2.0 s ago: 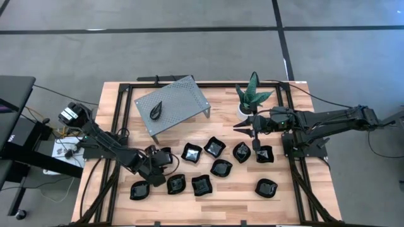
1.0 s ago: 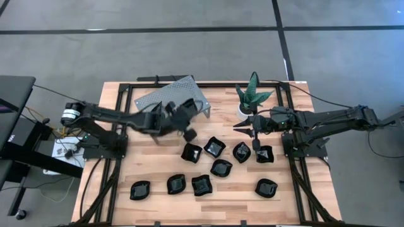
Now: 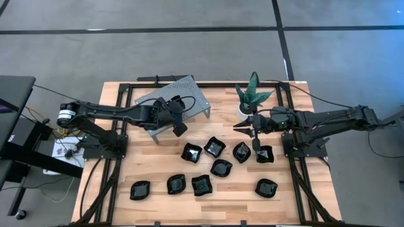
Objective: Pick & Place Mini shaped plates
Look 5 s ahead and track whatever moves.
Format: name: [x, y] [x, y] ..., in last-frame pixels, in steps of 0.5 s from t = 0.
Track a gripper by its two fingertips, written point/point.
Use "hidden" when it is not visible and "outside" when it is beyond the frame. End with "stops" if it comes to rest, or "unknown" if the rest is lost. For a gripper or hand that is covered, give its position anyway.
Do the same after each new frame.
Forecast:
black square mini plate: [191, 153] [191, 153] [191, 153] [191, 153] [191, 151] [195, 150] [196, 145] [182, 115] [173, 99] [170, 103] [170, 105]
robot's left gripper: [179, 112]/[179, 112] [176, 112]/[176, 112] [177, 110]/[179, 112] [193, 157]/[193, 162] [194, 159]/[194, 163] [191, 157]/[191, 159] [203, 154]/[203, 155] [184, 101]/[184, 102] [177, 106]/[177, 107] [175, 108]/[176, 108] [173, 107]/[175, 110]

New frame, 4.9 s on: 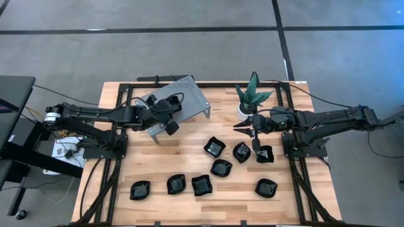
black square mini plate: [215, 147] [215, 147] [215, 147] [214, 147] [213, 146] [201, 134] [182, 115] [168, 100] [169, 103] stops
robot's left gripper: [173, 108]/[175, 110] [195, 122]/[196, 126] [212, 155]/[212, 159] [211, 152]/[211, 156] [210, 150]/[210, 151] [206, 156]/[206, 156] [175, 115]/[175, 115] [171, 106]/[171, 106] [173, 110]/[173, 110] [180, 110]/[182, 112] [201, 169]/[200, 173]

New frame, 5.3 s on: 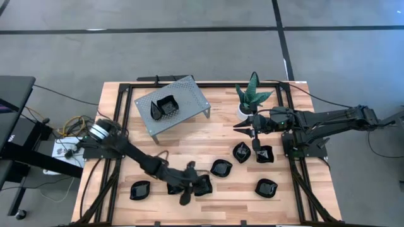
black square mini plate: [202, 185] [202, 185] [203, 182] [204, 177] [205, 173] [206, 172] [206, 171] [209, 167] stops
robot's left gripper: [206, 184]/[205, 190] [204, 193]/[203, 199] [201, 192]/[200, 198] [205, 192]/[204, 199] [206, 186]/[204, 192] [201, 176]/[198, 181] [201, 170]/[199, 174] [202, 172]/[201, 173] [204, 167]/[202, 172] stops

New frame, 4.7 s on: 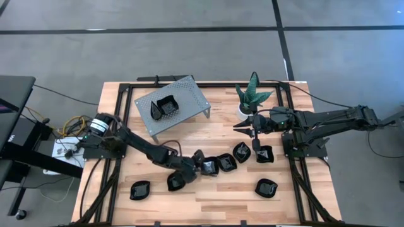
black square mini plate: [209, 166] [209, 166] [212, 166] [194, 139] [175, 112] [168, 102] stops
robot's left gripper: [203, 167]/[200, 170] [203, 168]/[201, 170] [208, 175]/[208, 175] [203, 129]/[203, 130] [175, 103]/[175, 103] [172, 106]/[173, 107] [174, 108]/[176, 112] [189, 129]/[191, 134] [189, 136]/[190, 140] stops
robot's right gripper: [233, 129]/[233, 127] [233, 129]/[233, 127] [233, 129]/[233, 127] [233, 129]/[233, 127] [233, 129]/[233, 127] [233, 129]/[233, 127] [233, 129]/[233, 127] [234, 131]/[234, 129] [235, 154]/[234, 150] [261, 165]/[262, 158] [268, 166]/[269, 159]

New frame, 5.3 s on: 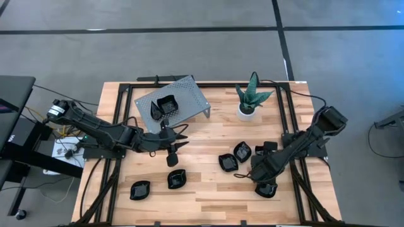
black square mini plate: [264, 154] [256, 157] [231, 160] [216, 160] [212, 158] [207, 153] [192, 130] [177, 108] [169, 100] [166, 102] [166, 102]
robot's left gripper: [188, 138]/[189, 142] [191, 138]/[192, 143] [209, 158]/[208, 163] [212, 158]/[209, 166] [210, 164]/[209, 167] [207, 168]/[207, 168] [209, 160]/[209, 160] [181, 113]/[181, 113] [172, 106]/[172, 106] [170, 105]/[171, 106] [186, 114]/[187, 119]
robot's right gripper: [267, 165]/[267, 159] [262, 164]/[262, 164] [232, 174]/[232, 174] [225, 167]/[225, 167] [220, 160]/[220, 160] [221, 162]/[218, 157] [239, 144]/[236, 136] [245, 152]/[244, 145] [243, 144]/[242, 137] stops

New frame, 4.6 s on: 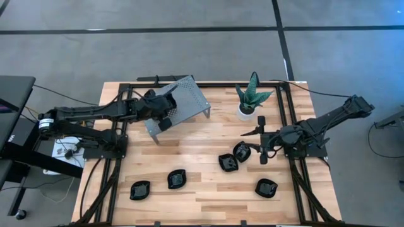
black leaf-shaped mini plate: [229, 163] [229, 163] [229, 163] [229, 162] [229, 161] [222, 148] [204, 118] [194, 102] [189, 101] stops
robot's left gripper: [170, 105]/[171, 108] [191, 125]/[191, 130] [199, 158]/[199, 162] [200, 156]/[200, 160] [201, 156]/[200, 160] [200, 160]/[200, 164] [187, 156]/[187, 161] [188, 151]/[188, 156] stops
robot's right gripper: [241, 144]/[241, 137] [241, 146]/[240, 139] [228, 166]/[227, 160] [231, 175]/[231, 169] [230, 169]/[230, 167] [226, 154]/[226, 154] [202, 124]/[202, 124] [199, 109]/[199, 108] [192, 107]/[191, 104] [204, 117]/[202, 111] [240, 153]/[239, 148]

